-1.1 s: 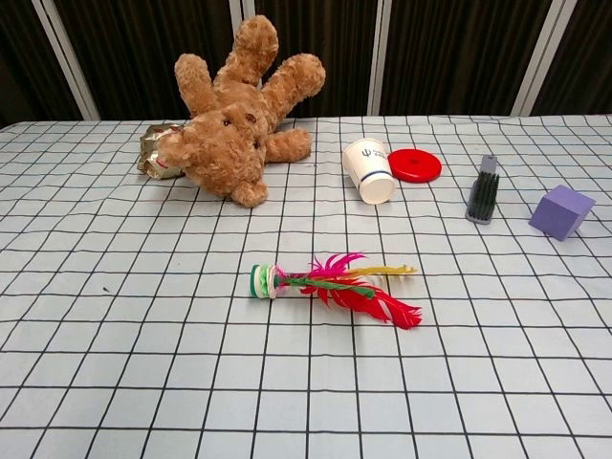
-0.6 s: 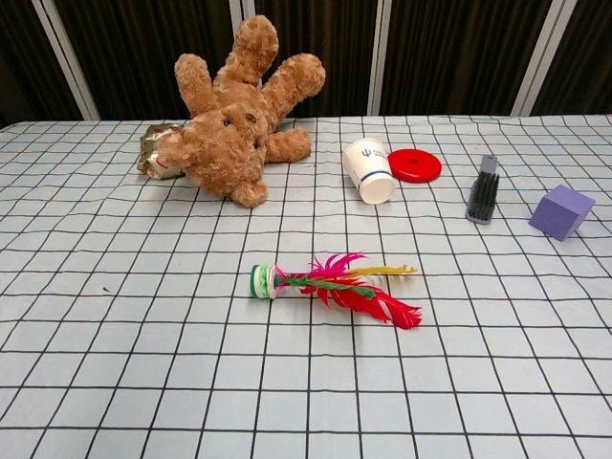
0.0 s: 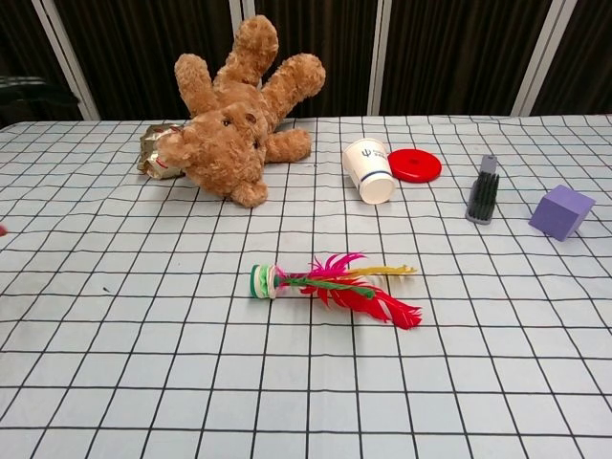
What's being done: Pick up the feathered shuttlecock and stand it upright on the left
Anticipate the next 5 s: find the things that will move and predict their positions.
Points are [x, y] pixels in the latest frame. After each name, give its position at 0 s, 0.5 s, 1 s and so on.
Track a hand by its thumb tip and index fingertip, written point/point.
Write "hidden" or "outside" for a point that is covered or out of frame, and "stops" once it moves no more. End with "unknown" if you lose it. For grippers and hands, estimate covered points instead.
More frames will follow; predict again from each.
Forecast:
colorful feathered shuttlecock: [333, 288] [333, 288] [333, 288] [333, 288] [335, 289] [335, 282] [306, 216] [224, 181] [175, 195] [146, 209] [109, 224]
five-fingered robot hand: [5, 230]/[76, 102] [191, 243]/[234, 189] [303, 283]/[330, 248] [347, 293]/[365, 266] [365, 287]/[371, 277] [355, 268]/[359, 261] [290, 194]/[293, 189] [196, 158]/[200, 154] [143, 173]/[146, 170] [113, 189]/[118, 185] [75, 218]/[106, 174]

